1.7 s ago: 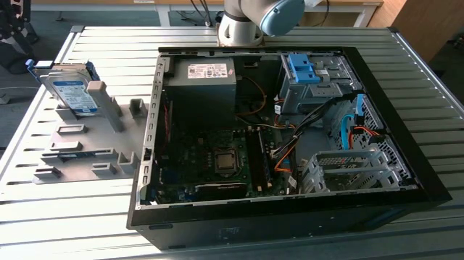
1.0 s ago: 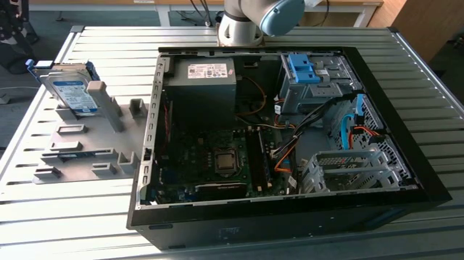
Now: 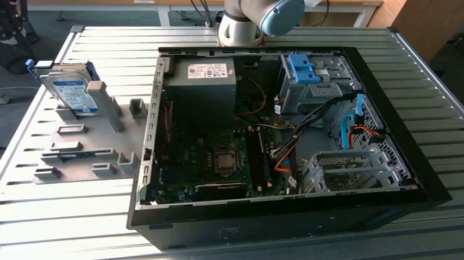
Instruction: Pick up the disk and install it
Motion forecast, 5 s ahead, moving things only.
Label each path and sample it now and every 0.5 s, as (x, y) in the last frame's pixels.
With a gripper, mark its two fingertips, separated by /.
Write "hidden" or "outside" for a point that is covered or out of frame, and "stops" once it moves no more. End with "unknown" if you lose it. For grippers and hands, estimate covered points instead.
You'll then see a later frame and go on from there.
black robot gripper: (32, 57)/(36, 40) (32, 58)/(37, 41) (32, 60)/(38, 43) (33, 64)/(41, 48) (36, 68)/(45, 52) (38, 71)/(47, 55) (39, 73)/(48, 57) (40, 75)/(48, 58) (41, 77)/(49, 60) stops

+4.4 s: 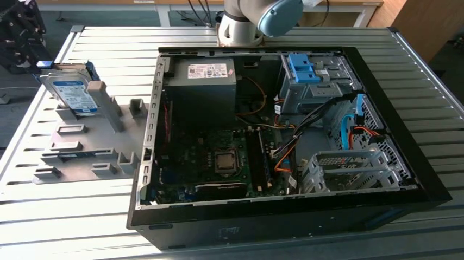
black robot gripper: (42, 79)/(50, 61) (43, 79)/(51, 61) (44, 80)/(52, 62) (45, 80)/(53, 63) (45, 80)/(53, 63) (45, 80)/(53, 63) (46, 81)/(54, 64) (47, 82)/(55, 65) stops

